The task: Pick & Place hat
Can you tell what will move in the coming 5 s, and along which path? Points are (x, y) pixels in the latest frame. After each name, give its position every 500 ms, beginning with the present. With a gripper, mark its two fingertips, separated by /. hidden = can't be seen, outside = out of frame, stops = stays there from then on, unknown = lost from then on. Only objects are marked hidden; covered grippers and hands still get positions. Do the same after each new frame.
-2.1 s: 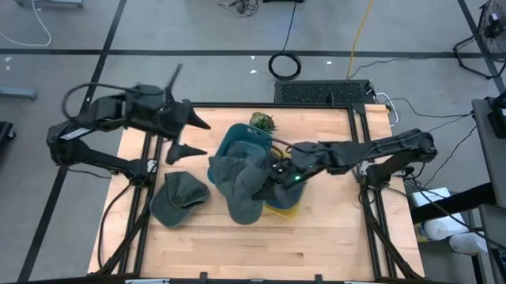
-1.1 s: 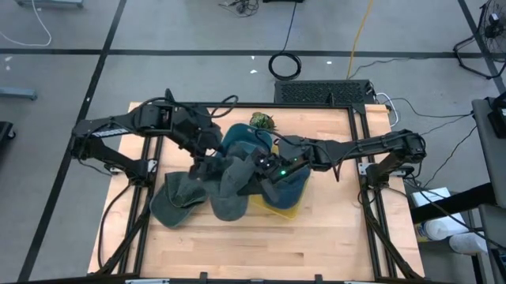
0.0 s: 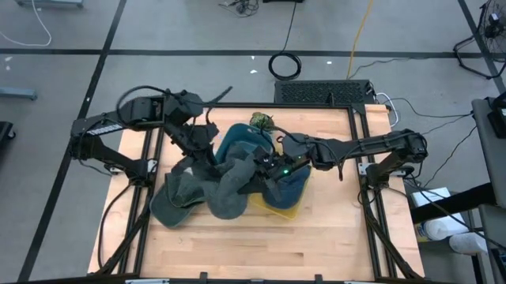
gray-green baseball cap: (228, 183) (228, 175) (232, 171) (237, 167) (238, 165) (238, 167) (240, 166) (241, 163) stops
robot's left gripper: (218, 173)/(217, 174) (207, 170)/(206, 171) (204, 170)/(203, 171) (209, 158)/(208, 160) (220, 157)/(219, 159) (227, 161)/(227, 162) (235, 149)/(235, 150) (240, 139)/(240, 141) (243, 148)/(243, 150) (246, 150)/(246, 152) (248, 155)/(247, 157)
robot's right gripper: (238, 190)/(238, 190) (241, 185)/(240, 179) (252, 175)/(253, 165) (267, 145)/(267, 129) (295, 113)/(292, 93) (329, 100)/(321, 76) (328, 112)/(317, 86) (327, 112)/(315, 87) (327, 113)/(315, 87) (326, 123)/(313, 98) (316, 141)/(304, 115)

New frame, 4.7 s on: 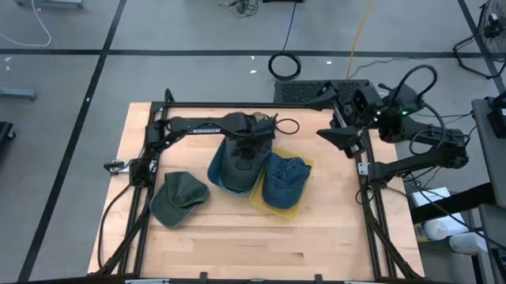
robot's left gripper: (248, 153)/(248, 155) (248, 153)/(247, 158) (248, 147)/(247, 161) (244, 144)/(243, 162) (246, 130)/(248, 149) (233, 118)/(238, 138) (206, 124)/(213, 143) (201, 140)/(208, 157) (198, 157)/(205, 171) (193, 172)/(199, 186) (181, 193)/(186, 210)
robot's right gripper: (319, 130)/(306, 105) (318, 144)/(306, 116) (322, 141)/(305, 117) (321, 141)/(305, 117) (321, 142)/(307, 116) (319, 144)/(305, 117) (301, 139)/(296, 117) (308, 131)/(308, 110) (324, 135)/(324, 113) (323, 135)/(322, 114) (316, 137)/(317, 115)

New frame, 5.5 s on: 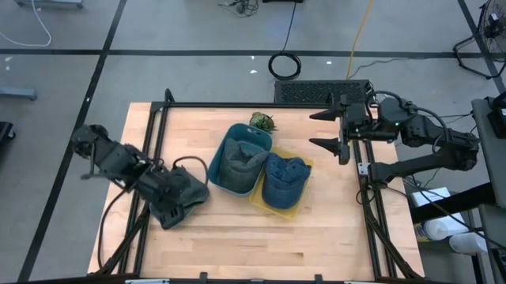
robot's left gripper: (177, 198)/(185, 216) (177, 196)/(186, 214) (178, 195)/(188, 212) (178, 195)/(189, 211) (180, 198)/(190, 215) (180, 198)/(191, 215) (180, 198)/(190, 215) (179, 198)/(191, 214) (176, 202)/(187, 219) (171, 200)/(181, 217) (166, 207)/(178, 221)
robot's right gripper: (309, 139)/(310, 118) (302, 141)/(303, 121) (310, 144)/(311, 124) (320, 156)/(320, 139) (320, 162)/(321, 146) (321, 164)/(322, 147) (318, 165)/(320, 148) (315, 171)/(316, 154) stops

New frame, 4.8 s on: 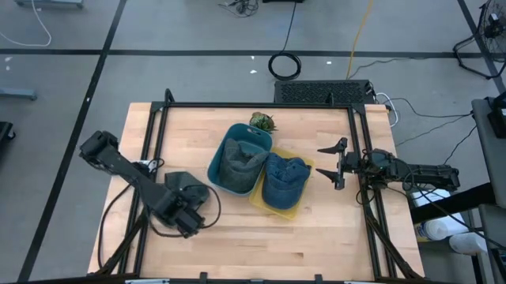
dark green baseball cap: (179, 198) (179, 198) (179, 198) (179, 198) (181, 199) (189, 206) (213, 211) (250, 207) (276, 189) (273, 159) (251, 145)
robot's left gripper: (171, 206)/(182, 221) (172, 200)/(185, 213) (175, 207)/(187, 221) (178, 212)/(184, 218) (180, 215)/(180, 215) (182, 219)/(183, 220) (202, 226)/(203, 227) (238, 227)/(238, 228) (263, 202)/(263, 202) (249, 163)/(249, 163) (224, 153)/(223, 154)
robot's right gripper: (315, 171)/(316, 154) (315, 171)/(316, 154) (315, 171)/(316, 154) (315, 171)/(316, 154) (315, 171)/(316, 154) (315, 171)/(316, 154) (315, 171)/(316, 154) (315, 170)/(317, 153) (326, 160)/(326, 143) (352, 150)/(347, 133) (346, 136)/(341, 122)

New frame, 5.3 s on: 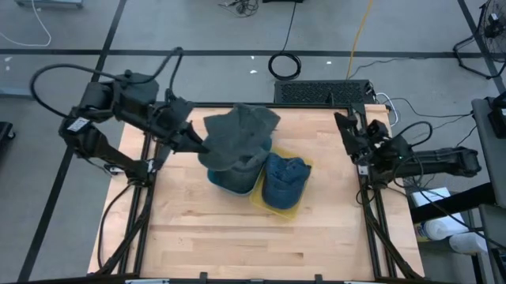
dark green baseball cap: (238, 136) (228, 125) (217, 114) (219, 113) (225, 115) (229, 117) (232, 119) (236, 121) (233, 128) (230, 136) (227, 144)
robot's left gripper: (209, 151)/(209, 151) (186, 143)/(186, 144) (186, 134)/(185, 135) (198, 139)/(198, 140) (200, 135)/(200, 135) (205, 122)/(203, 129) (194, 98)/(194, 112) (190, 92)/(192, 118) (199, 100)/(201, 125) (206, 108)/(208, 131) (214, 118)/(215, 135)
robot's right gripper: (341, 128)/(335, 114) (304, 128)/(303, 112) (267, 131)/(263, 119) (252, 134)/(241, 120) (248, 139)/(243, 133) (253, 136)/(253, 136) (260, 130)/(260, 130) (256, 141)/(256, 141) (245, 159)/(245, 159) stops

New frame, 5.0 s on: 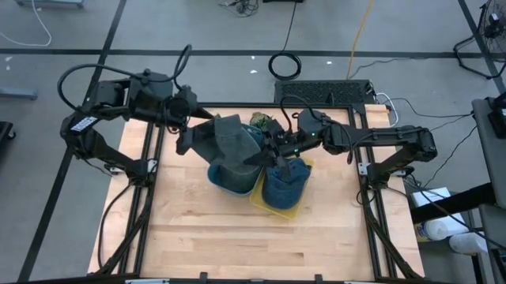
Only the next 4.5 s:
dark green baseball cap: (227, 144) (229, 145) (228, 145) (215, 146) (217, 151) (232, 156) (238, 160) (239, 164) (241, 167) (241, 168)
robot's left gripper: (214, 118)/(215, 135) (213, 128)/(213, 129) (211, 132)/(211, 132) (203, 140)/(203, 140) (212, 141)/(212, 141) (218, 142)/(218, 142) (223, 151)/(223, 151) (225, 161)/(225, 161) (238, 155)/(238, 155) (246, 153)/(246, 153)
robot's right gripper: (245, 161)/(245, 161) (245, 161)/(245, 161) (246, 156)/(244, 147) (266, 137)/(264, 118) (286, 123)/(283, 103) (286, 117)/(285, 96) stops

